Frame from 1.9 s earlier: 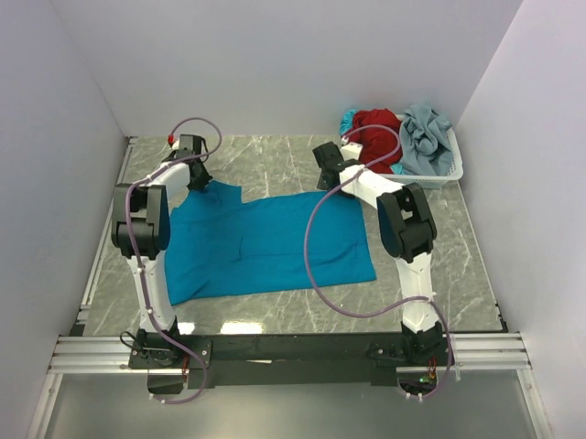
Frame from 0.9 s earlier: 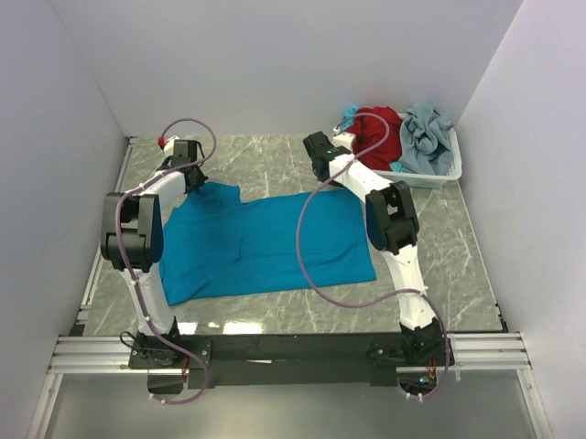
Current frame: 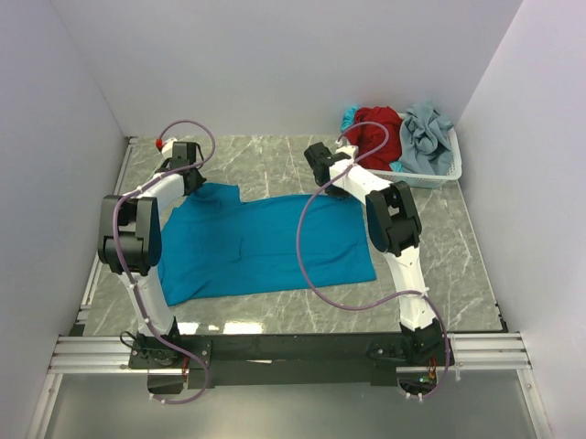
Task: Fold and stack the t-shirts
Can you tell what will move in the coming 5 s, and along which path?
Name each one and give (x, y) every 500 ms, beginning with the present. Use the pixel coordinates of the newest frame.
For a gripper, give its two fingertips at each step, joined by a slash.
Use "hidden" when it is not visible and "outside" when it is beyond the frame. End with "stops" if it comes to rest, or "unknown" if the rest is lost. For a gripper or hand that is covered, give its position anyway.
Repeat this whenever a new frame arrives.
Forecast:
teal t-shirt: (257, 244) (257, 244) (255, 245) (255, 249) (255, 257) stops
robot's left gripper: (195, 184)/(195, 184) (194, 185)/(194, 185) (194, 196)/(194, 196) (180, 207)/(180, 207) (173, 219)/(173, 219) (170, 230)/(170, 230) (169, 248)/(170, 246) (164, 248)/(178, 220) (202, 233)/(224, 214) (214, 230)/(223, 225) (214, 235)/(215, 234)
robot's right gripper: (346, 195)/(349, 196) (347, 193)/(347, 193) (351, 197)/(351, 197) (349, 213)/(349, 213) (351, 223)/(351, 223) (352, 237)/(352, 237) (349, 250)/(367, 253) (337, 241)/(364, 245) (340, 241)/(367, 244) (347, 244)/(374, 248) (350, 244)/(377, 248)

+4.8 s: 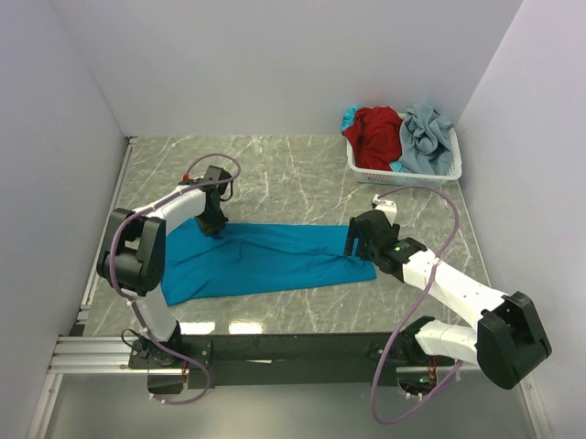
teal t-shirt: (255, 259) (255, 259) (255, 259) (256, 261) (256, 261) (256, 261) (252, 254) (249, 249) (248, 246) (265, 236) (277, 233)
robot's left gripper: (212, 235)/(216, 232) (217, 232)/(217, 232) (216, 246)/(216, 246) (219, 264)/(219, 264) (207, 274)/(224, 258) (193, 251)/(215, 229) (186, 230)/(206, 210) (186, 211)/(206, 192) (189, 229)/(209, 209) (228, 173)/(246, 158) (292, 164)/(313, 155)
robot's right gripper: (350, 245)/(377, 249) (349, 245)/(376, 248) (348, 246)/(375, 249) (346, 245)/(373, 249) (346, 246)/(373, 249) (347, 246)/(373, 249) (349, 247)/(376, 250) (339, 243)/(366, 245) (314, 235)/(338, 235) (299, 287)/(321, 278) (280, 312)/(299, 296)

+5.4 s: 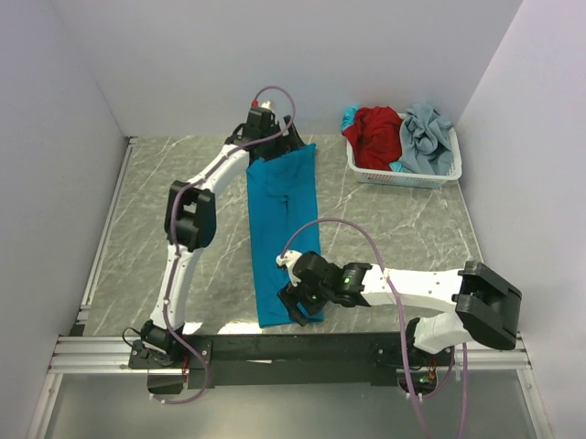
robot's left gripper: (283, 153)/(305, 145) (266, 210)/(290, 200) (266, 252)/(290, 241) (265, 251)/(289, 241) (265, 251)/(289, 241) (265, 251)/(289, 242) (260, 249)/(286, 242) (240, 314)/(267, 304) (251, 326)/(263, 321) (257, 322)/(263, 320) (260, 322)/(260, 322)
robot's right gripper: (291, 319)/(306, 300) (297, 321)/(309, 304) (302, 316)/(311, 304) (309, 309)/(309, 309) (319, 314)/(319, 314) (323, 318)/(323, 318) (308, 314)/(328, 302) (315, 314)/(338, 311) (315, 318)/(330, 317) (317, 319)/(327, 318) (322, 320)/(322, 320)

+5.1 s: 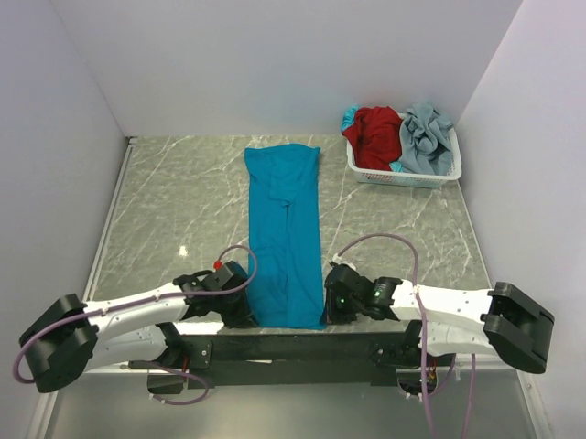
teal t-shirt: (285, 237) (285, 231) (285, 217) (285, 208) (284, 204) stops
robot's left gripper: (257, 323)/(257, 323) (259, 315)/(259, 315) (264, 261)/(264, 261) (262, 225)/(262, 225) (257, 215)/(257, 215) (262, 205)/(262, 205) (262, 204)/(262, 204) (253, 204)/(265, 198) (241, 204)/(259, 195) (214, 217)/(233, 204) (217, 219)/(237, 203)
robot's right gripper: (322, 322)/(322, 322) (320, 316)/(320, 316) (315, 266)/(315, 266) (312, 228)/(312, 228) (313, 221)/(313, 221) (314, 211)/(314, 211) (316, 205)/(316, 205) (309, 202)/(320, 202) (305, 203)/(331, 204) (322, 226)/(347, 226) (320, 226)/(345, 225)

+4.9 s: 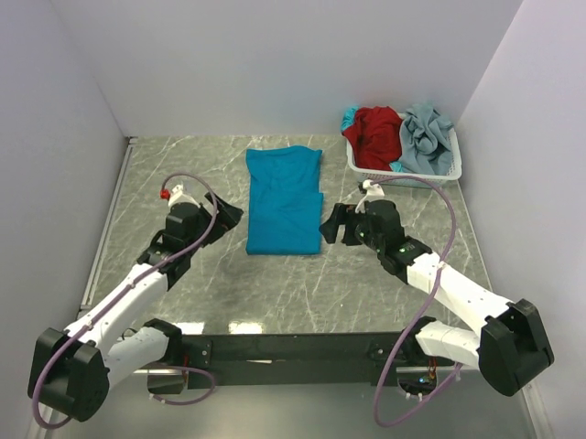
teal t-shirt: (284, 201) (284, 201) (284, 201) (284, 201) (284, 202) (287, 207) (294, 222) (296, 225) (296, 221) (298, 210) (298, 201)
robot's left gripper: (219, 226)/(240, 210) (208, 209)/(229, 194) (227, 240)/(249, 225) (242, 253)/(261, 242) (251, 249)/(251, 249) (250, 257)/(250, 257) (259, 269)/(259, 269) (258, 277)/(266, 273) (262, 275)/(262, 275) (261, 236)/(261, 236) (264, 189)/(264, 189)
robot's right gripper: (321, 227)/(345, 226) (318, 222)/(342, 221) (306, 240)/(330, 239) (306, 245)/(330, 247) (309, 248)/(320, 249) (315, 252)/(315, 252) (320, 265)/(320, 265) (321, 270)/(321, 270) (322, 271)/(322, 271) (327, 234)/(327, 234) (331, 196)/(331, 196)

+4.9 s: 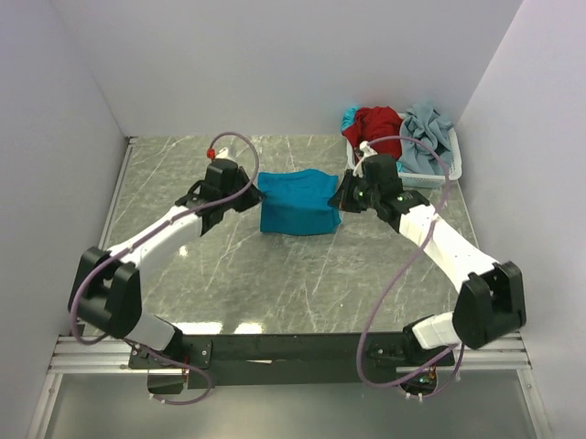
teal t-shirt: (299, 202) (296, 197) (299, 190) (300, 191) (299, 194) (299, 213) (298, 234) (298, 247) stops
robot's left gripper: (263, 195)/(263, 195) (264, 168)/(264, 168) (265, 161)/(273, 157) (266, 162)/(280, 156) (277, 197)/(288, 191) (268, 236)/(280, 231) (261, 226)/(275, 221) (270, 210)/(283, 206) (278, 209)/(281, 209) (283, 207)/(283, 207) (276, 205)/(276, 205)
robot's right gripper: (331, 202)/(331, 202) (330, 179)/(330, 179) (332, 167)/(333, 167) (323, 161)/(344, 166) (297, 195)/(319, 198) (295, 238)/(317, 238) (305, 240)/(329, 239) (328, 228)/(352, 233) (323, 217)/(344, 223) (332, 220)/(332, 220) (327, 214)/(327, 214)

